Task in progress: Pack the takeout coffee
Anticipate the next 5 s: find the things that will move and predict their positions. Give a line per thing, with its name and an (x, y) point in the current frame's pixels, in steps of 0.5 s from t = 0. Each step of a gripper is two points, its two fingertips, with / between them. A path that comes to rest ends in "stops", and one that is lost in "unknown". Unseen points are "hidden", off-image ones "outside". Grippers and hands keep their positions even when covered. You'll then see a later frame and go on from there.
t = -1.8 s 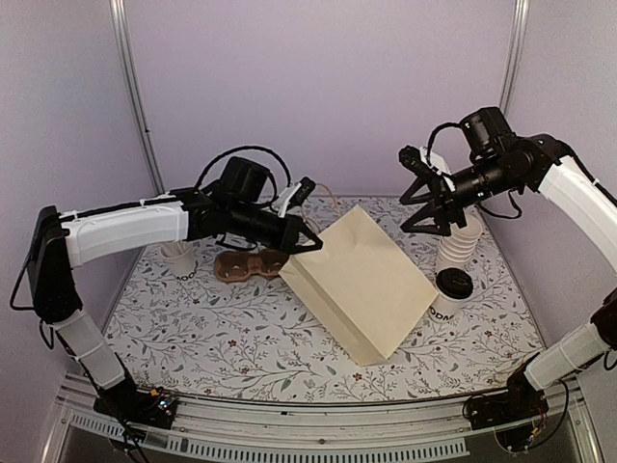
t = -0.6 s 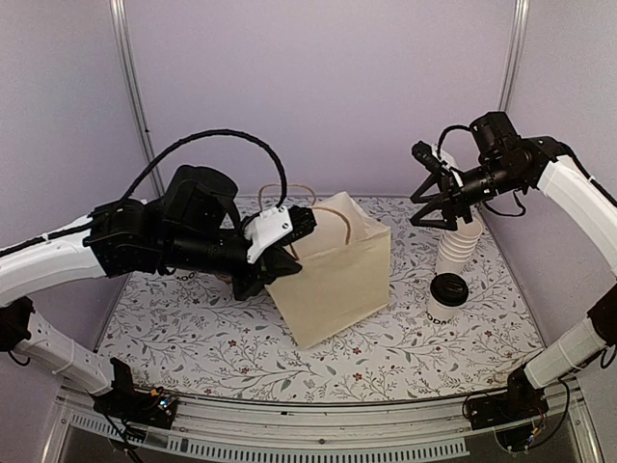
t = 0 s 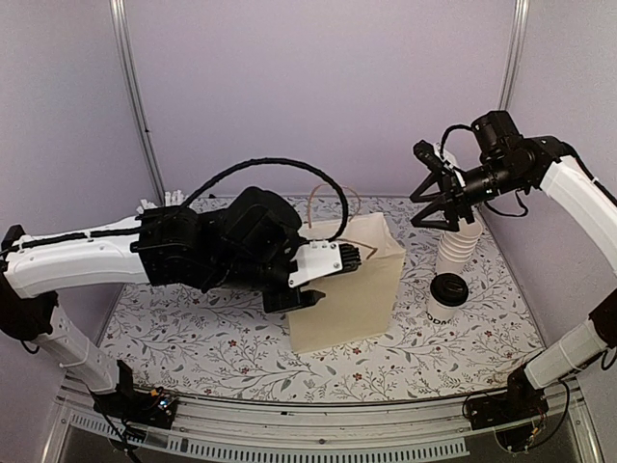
cream paper bag with handles: (340, 282) (340, 282) (340, 282) (340, 282) (341, 282) (346, 282) (355, 280) stops
robot's left gripper: (316, 263)/(321, 295) (260, 201)/(281, 236) (226, 207)/(250, 233) (235, 209)/(256, 230) (234, 210)/(254, 231) (224, 231)/(246, 242) (237, 245)/(246, 248) (232, 273)/(232, 273) (238, 289)/(239, 290) (243, 258)/(257, 265) (249, 252)/(265, 260)
robot's right gripper: (412, 223)/(411, 200) (370, 206)/(367, 184) (362, 232)/(356, 213) (349, 232)/(345, 220) (343, 224)/(343, 224) (360, 228)/(360, 228) (367, 225)/(367, 225) (366, 226)/(366, 226) (365, 230)/(365, 230) stops

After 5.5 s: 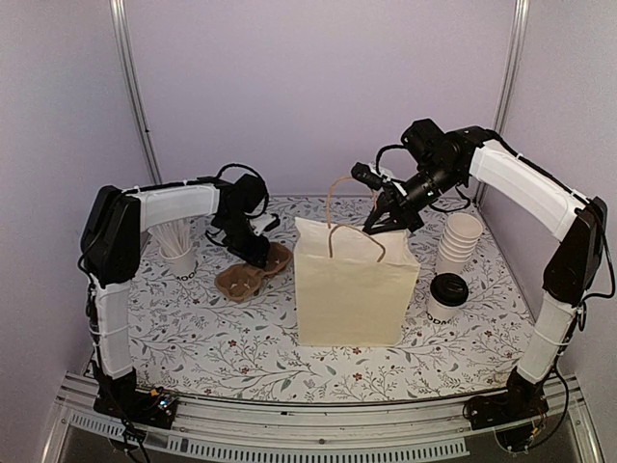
cream paper bag with handles: (354, 282) (354, 282) (354, 282) (354, 282) (345, 284) (333, 288) (322, 289) (319, 292) (319, 292) (317, 289) (308, 288)
brown cardboard cup carrier: (254, 272) (254, 272) (254, 272) (252, 267) (251, 210) (253, 144) (287, 158) (312, 175) (323, 206) (320, 237) (314, 254)
robot's left gripper: (250, 259)/(263, 267) (251, 264)/(262, 270) (253, 265)/(261, 270) (252, 261)/(260, 265) (243, 216)/(252, 221) (245, 136)/(254, 142) (283, 143)/(287, 151) (306, 166)/(308, 174) (321, 200)/(322, 209) (319, 225)/(322, 233) (313, 250)/(317, 258)
robot's right gripper: (366, 232)/(365, 231) (365, 231)/(365, 231) (365, 231)/(365, 231) (365, 231)/(365, 231) (365, 231)/(365, 231) (348, 231)/(348, 230) (335, 234)/(332, 229) (356, 223)/(348, 204) (392, 210)/(387, 192) (397, 216)/(392, 198) (396, 223)/(391, 206)

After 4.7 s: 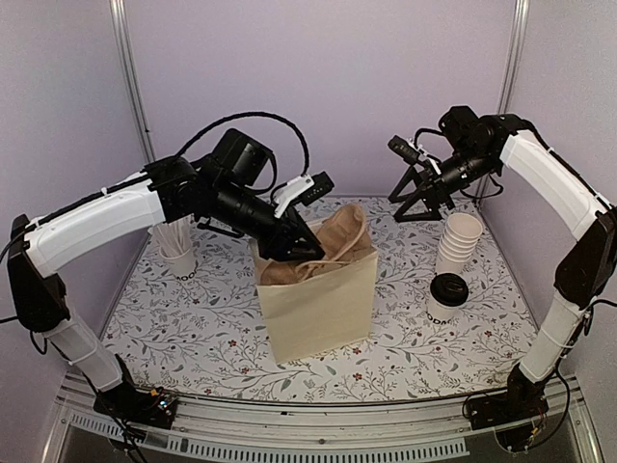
cream paper bag with handles: (314, 288) (303, 287) (295, 290) (288, 293) (285, 293) (287, 292) (287, 290) (285, 290) (280, 292) (250, 251) (230, 256)
brown cardboard cup carrier: (319, 251) (309, 258) (298, 267) (287, 276) hidden hidden hidden hidden hidden (248, 265) hidden
robot's left gripper: (318, 246)/(322, 255) (308, 255)/(313, 263) (296, 256)/(303, 262) (291, 278)/(298, 283) (288, 300)/(295, 306) (288, 315)/(296, 323) (286, 318)/(295, 327) (288, 298)/(305, 313) (297, 243)/(317, 259) (274, 187)/(296, 203) (273, 201)/(293, 216)
robot's right gripper: (397, 219)/(392, 201) (397, 226)/(391, 209) (397, 225)/(390, 207) (394, 227)/(385, 210) (391, 234)/(382, 217) (388, 237)/(378, 220) (385, 241)/(375, 224) (384, 242)/(374, 225) (384, 247)/(375, 230) (384, 248)/(375, 231) (378, 251)/(367, 233)

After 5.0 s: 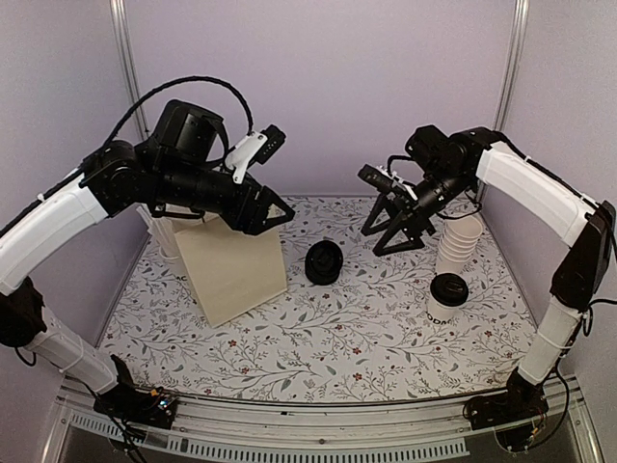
cream paper bag with handles: (229, 256) (229, 256) (229, 256) (229, 256) (237, 245) (263, 258) (294, 272) (306, 286) (310, 299) stops
robot's left gripper: (272, 201)/(292, 215) (196, 144)/(223, 156) (192, 189)/(216, 201) (205, 176)/(210, 179) (218, 163)/(218, 163) (242, 170)/(242, 170) (272, 168)/(273, 169) (269, 194)/(298, 216) (247, 160)/(272, 186) (281, 225)/(295, 248) (307, 197)/(316, 212)
robot's right gripper: (376, 253)/(364, 234) (345, 255)/(333, 232) (282, 222)/(279, 198) (237, 213)/(237, 212) (236, 207)/(236, 207) (316, 185)/(297, 148) (379, 168)/(375, 142) (390, 157)/(387, 131) (383, 201)/(376, 173) (334, 259)/(326, 234) (358, 240)/(342, 198)

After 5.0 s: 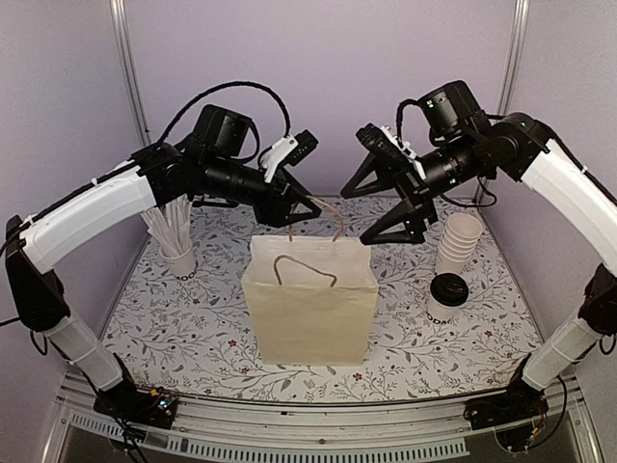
cream paper bag with handles: (310, 299) (310, 299) (306, 307) (307, 295) (301, 296) (298, 295) (295, 294) (289, 307) (285, 322) (286, 321) (270, 289)
robot's left gripper: (309, 198)/(318, 213) (317, 209)/(318, 211) (302, 183)/(302, 183) (295, 179)/(295, 179) (290, 159)/(290, 159) (290, 167)/(290, 167) (290, 178)/(290, 178) (267, 172)/(291, 196) (228, 205)/(246, 233) (249, 253)/(255, 264) (236, 252)/(236, 252)
robot's right gripper: (361, 242)/(342, 198) (312, 283)/(307, 269) (300, 206)/(300, 206) (297, 209)/(297, 209) (296, 214)/(296, 213) (293, 219)/(293, 218) (292, 227)/(292, 226) (304, 251)/(290, 202) (377, 224)/(374, 191) (385, 255)/(387, 228) (376, 248)/(379, 223)

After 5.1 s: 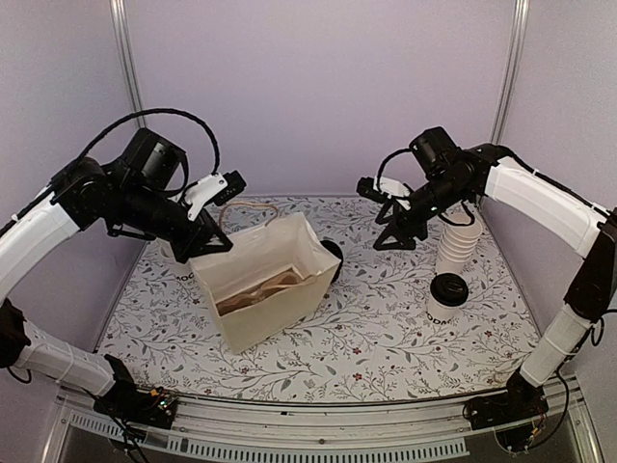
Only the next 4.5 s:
cream paper bag with handles: (266, 281) (284, 297) (313, 343) (312, 340) (298, 314) (287, 297) (281, 291) stops
brown cardboard cup carrier: (264, 302) (279, 314) (296, 329) (295, 329) (287, 322) (282, 313) hidden hidden hidden hidden
robot's left gripper: (230, 246)/(230, 247) (257, 270)/(257, 270) (290, 311)/(302, 334) (284, 289)/(303, 319) (275, 260)/(296, 284) (262, 239)/(286, 259) stops
robot's right gripper: (376, 247)/(378, 223) (373, 249)/(376, 226) (373, 250)/(375, 227) (377, 252)/(379, 229) (429, 282)/(431, 257) (449, 295)/(451, 270) (448, 296)/(453, 271) (446, 291)/(452, 267) (446, 292)/(453, 264) (447, 298)/(453, 272)

